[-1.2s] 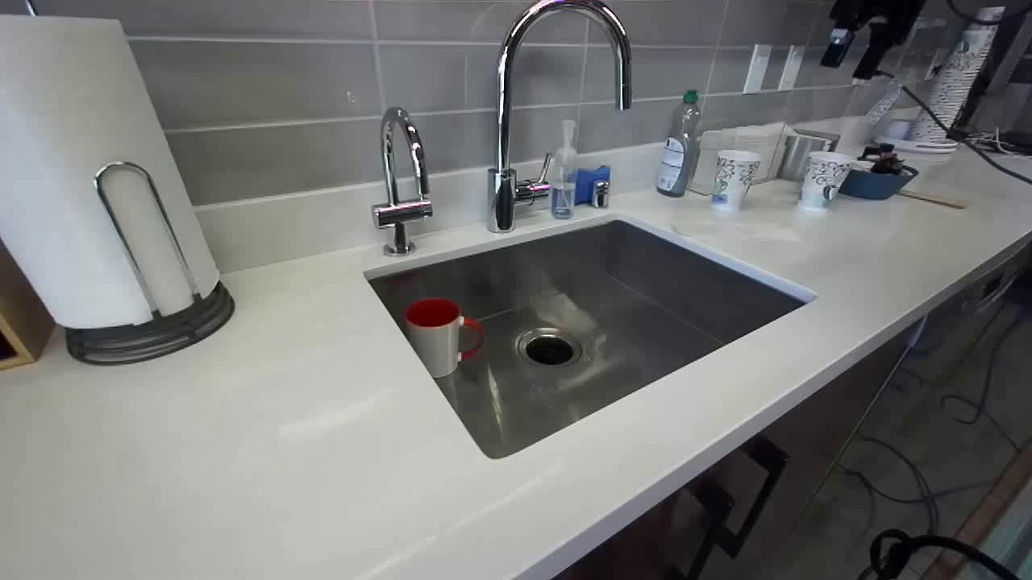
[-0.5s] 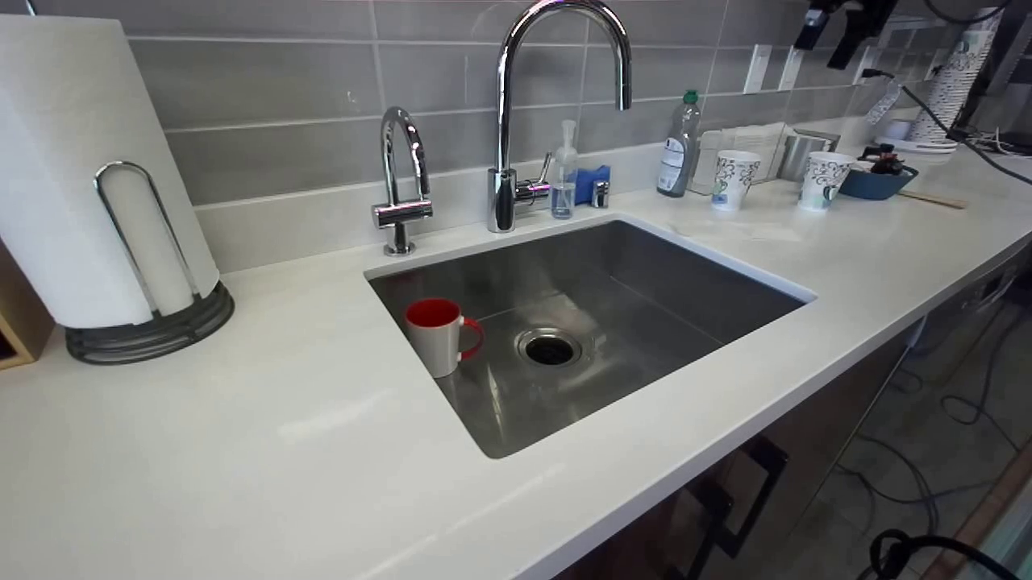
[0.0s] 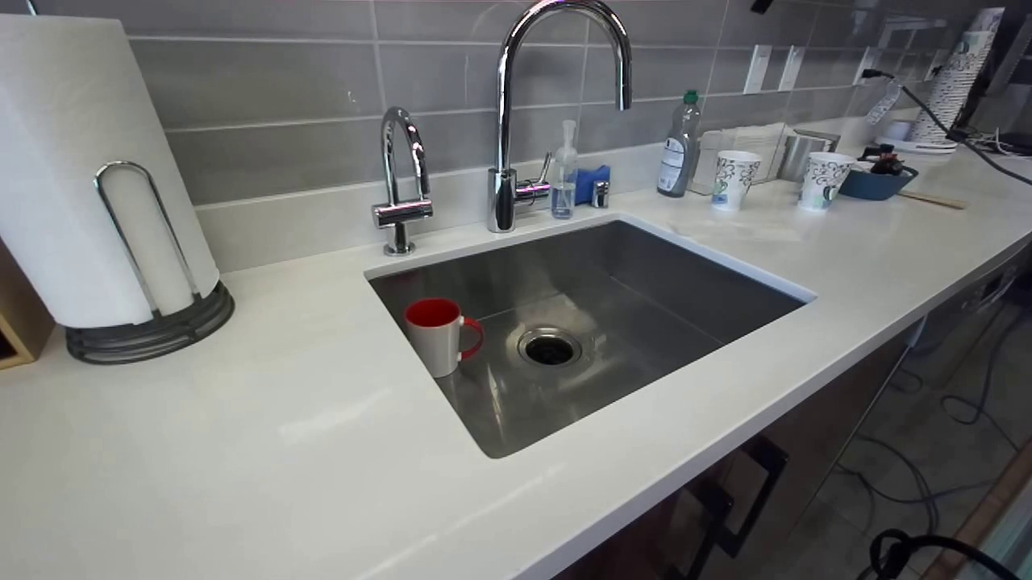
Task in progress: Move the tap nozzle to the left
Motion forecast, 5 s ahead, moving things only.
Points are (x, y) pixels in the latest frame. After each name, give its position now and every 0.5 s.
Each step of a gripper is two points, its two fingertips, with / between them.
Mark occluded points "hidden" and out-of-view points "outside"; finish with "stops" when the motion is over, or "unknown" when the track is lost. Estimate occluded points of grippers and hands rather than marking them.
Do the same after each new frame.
tall chrome gooseneck tap nozzle: (552, 71) (552, 71) (552, 71) (551, 71) (551, 72) (550, 73) (545, 75) (525, 78) (508, 81) stops
gripper: (755, 10)/outside outside (644, 10)/outside (615, 48)/(614, 48) (608, 73)/(608, 73) (619, 97)/(619, 96) (597, 101)/(596, 101) (565, 121)/(565, 121) (538, 122)/(538, 122) (615, 113)/(615, 112) (721, 82)/(717, 79)

